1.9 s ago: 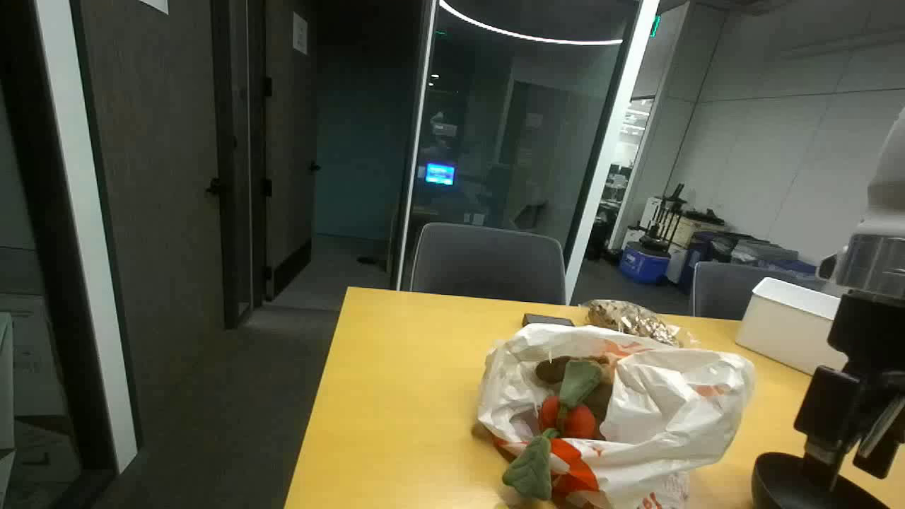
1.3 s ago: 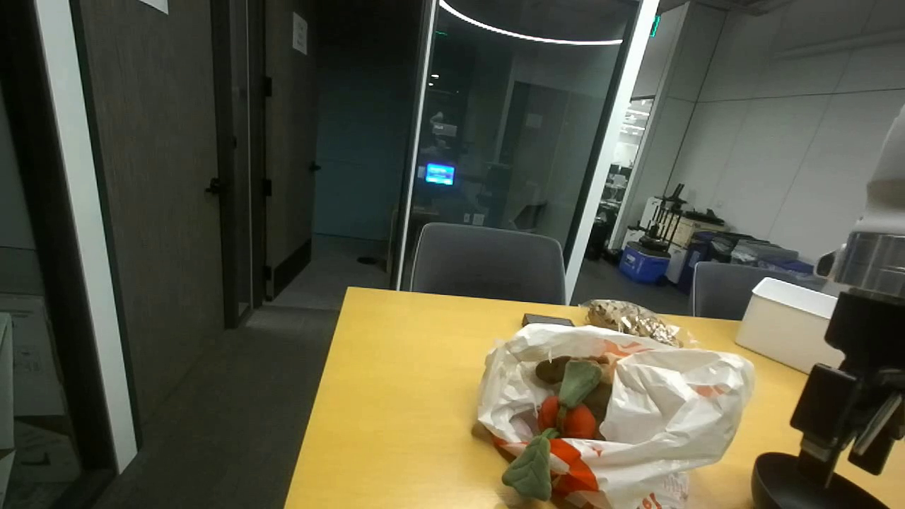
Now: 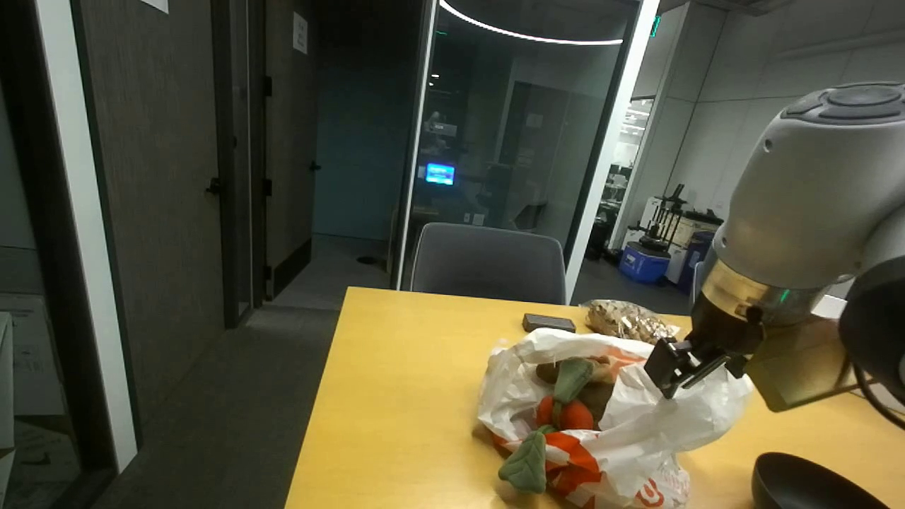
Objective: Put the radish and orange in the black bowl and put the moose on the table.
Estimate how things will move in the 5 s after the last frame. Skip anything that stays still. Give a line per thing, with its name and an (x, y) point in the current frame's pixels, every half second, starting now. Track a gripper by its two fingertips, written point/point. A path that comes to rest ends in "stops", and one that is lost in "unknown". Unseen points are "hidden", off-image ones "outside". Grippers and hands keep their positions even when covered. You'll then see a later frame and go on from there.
white and red plastic bag: (611, 418) (611, 420) (611, 421) (615, 421) (644, 421) (667, 420) (667, 417) (669, 415) (669, 414) (669, 420) (665, 423)
red plush radish with green leaves: (557, 418) (554, 418) (551, 417) (555, 418) (586, 427) (638, 449) (652, 455) stops
brown plush moose: (583, 385) (583, 387) (582, 389) (587, 389) (617, 396) (652, 406) (658, 407) (658, 407) (658, 407) (658, 407) hidden
gripper: (727, 370)/(665, 389) (715, 388)/(655, 408) (715, 396)/(677, 405) (709, 399)/(706, 399) (771, 387)/(770, 387) (779, 329)/(776, 330) (782, 310)/(754, 327) (766, 285)/(711, 309) (706, 316)/(661, 342) (696, 342)/(654, 372) (687, 401)/(648, 434)

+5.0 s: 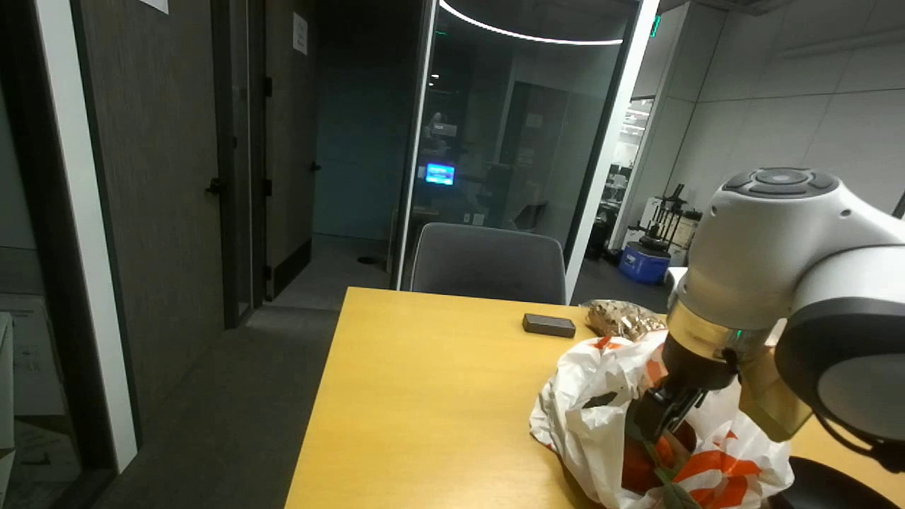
red plush radish with green leaves: (652, 455) (654, 463) (656, 461) (657, 458) (680, 410) (752, 399) (813, 399) (867, 402) (830, 446) (825, 469) (831, 484)
gripper: (687, 401)/(648, 434) (659, 437)/(621, 468) (647, 449)/(628, 462) (643, 445)/(635, 450) (670, 409)/(663, 412) (734, 393)/(728, 394) (828, 378)/(822, 375) (861, 405)/(852, 400) (803, 448)/(792, 446) (859, 487)/(845, 486) (858, 502)/(824, 500)

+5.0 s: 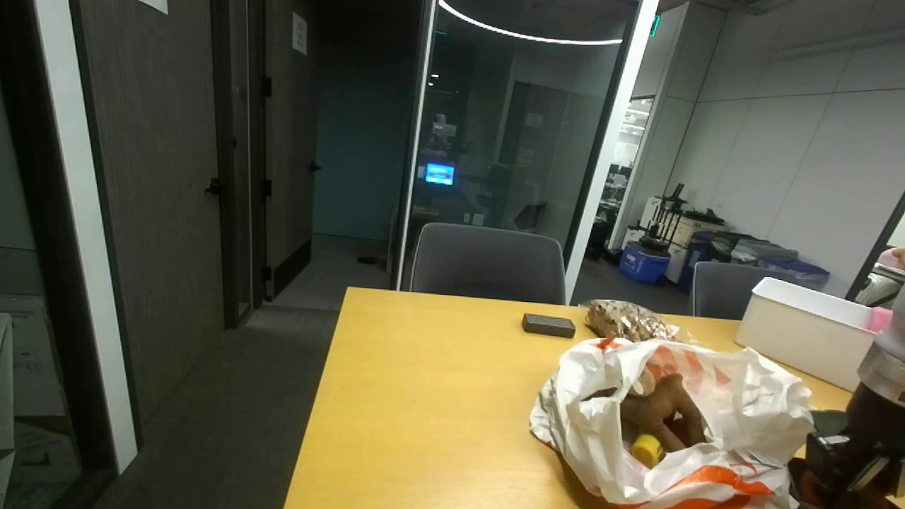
white and red plastic bag: (672, 426) (672, 426) (674, 426) (672, 426) (672, 426) (671, 426) (670, 427) (670, 427) (676, 426) (698, 423) (715, 420)
red plush radish with green leaves: (831, 484) (837, 492) (837, 492) (837, 492) (837, 492) (837, 492) (837, 492) (837, 492) (837, 492) (849, 495) (853, 498)
brown plush moose: (662, 411) (662, 411) (662, 411) (659, 415) (657, 417) (654, 418) (651, 417) (654, 414) (673, 413) (743, 387) (775, 363)
black bowl: (820, 493) (820, 493) (820, 493) (820, 493) (820, 493) (820, 493) (820, 493) (820, 493) (820, 493) (835, 496) (840, 499)
gripper: (858, 502)/(824, 500) (888, 441)/(815, 436) (803, 362)/(746, 364) (696, 371)/(655, 387) (686, 378)/(653, 403) (664, 389)/(634, 412) (646, 396)/(632, 405) (642, 398)/(638, 400) (665, 393)/(661, 394) (756, 369)/(751, 372) (798, 352)/(790, 353)

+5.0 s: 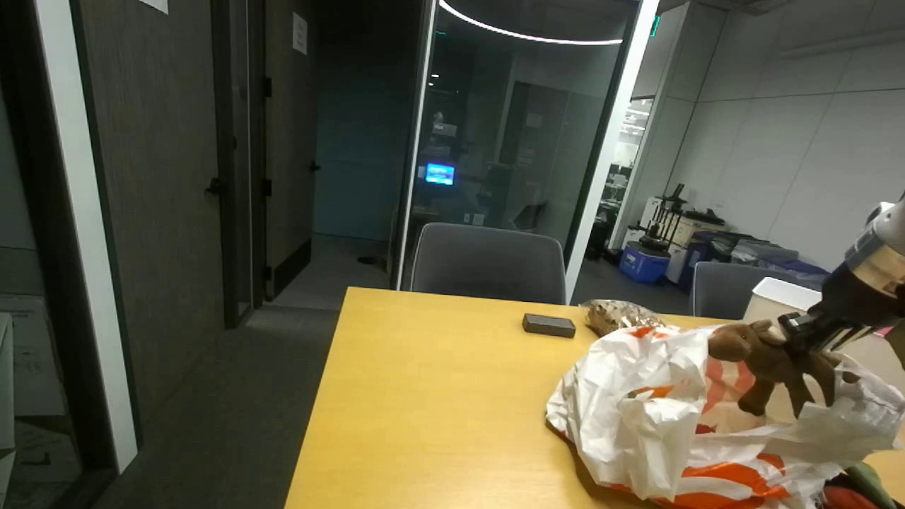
brown plush moose: (775, 363) (770, 370) (773, 362) (798, 324) (806, 286) (836, 322) (886, 350) (901, 379) (893, 443) (891, 452) (891, 452)
gripper: (798, 352)/(790, 353) (786, 362)/(781, 362) (785, 363)/(783, 362) (816, 320)/(817, 319) (807, 289)/(808, 287) (846, 320)/(844, 317) outside outside outside outside/(876, 401) (892, 360)/(814, 336)

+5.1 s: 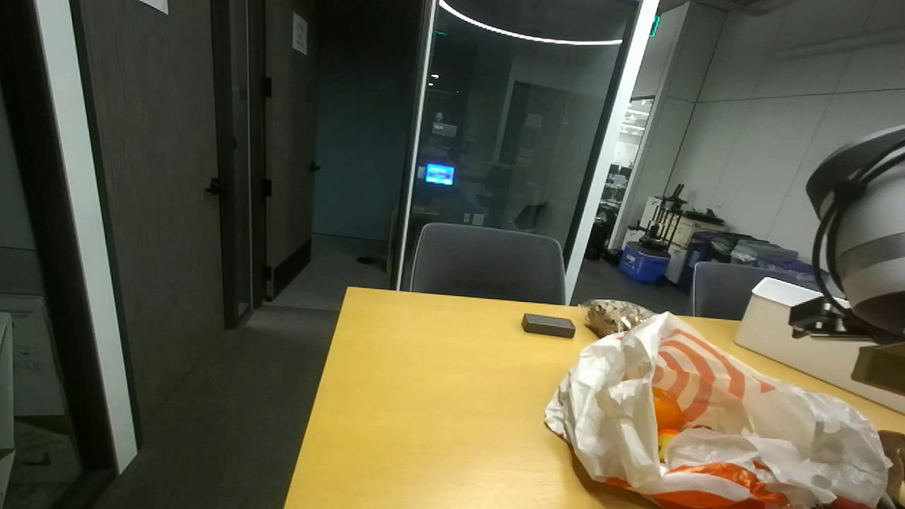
brown plush moose: (891, 452) (887, 452) (878, 447) (871, 443) stops
gripper: (873, 354)/(797, 333) (730, 363)/(678, 354) (693, 424)/(650, 423) (688, 392)/(645, 395) (682, 421)/(639, 427) (666, 417)/(644, 420) (671, 419)/(663, 420) (682, 401)/(673, 402) (684, 400)/(651, 406) (666, 381)/(626, 388) (654, 395)/(616, 404)

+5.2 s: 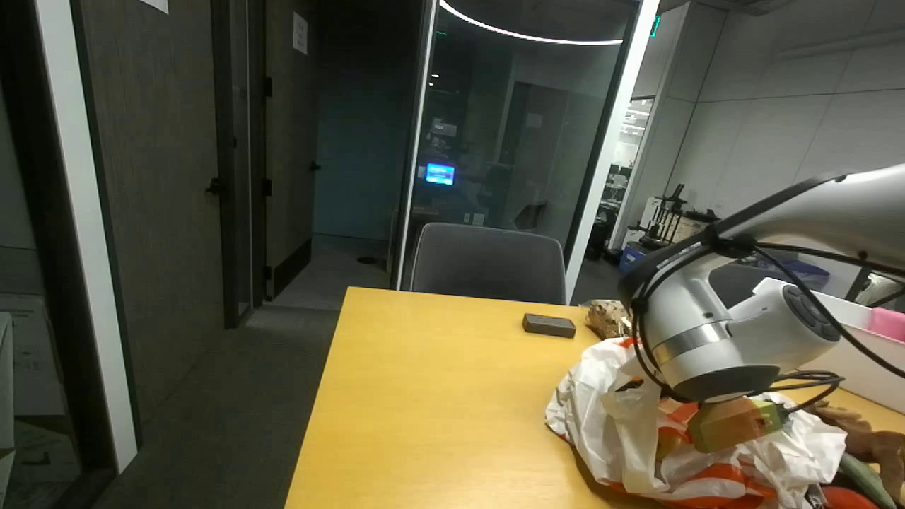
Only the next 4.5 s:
white and red plastic bag: (693, 428) (691, 426) (690, 424) (673, 416) (664, 405) stops
orange fruit: hidden hidden (643, 387) (634, 379) (631, 374) (629, 373) (628, 372) (631, 371) (647, 370) (655, 372)
gripper: (653, 394)/(615, 404) (666, 377)/(625, 390) (655, 373)/(614, 387) (647, 371)/(607, 383) (641, 368)/(603, 375) (644, 373)/(606, 380) (640, 373)/(605, 379) (641, 375)/(610, 380) (659, 370)/(629, 373) (680, 372)/(653, 375)

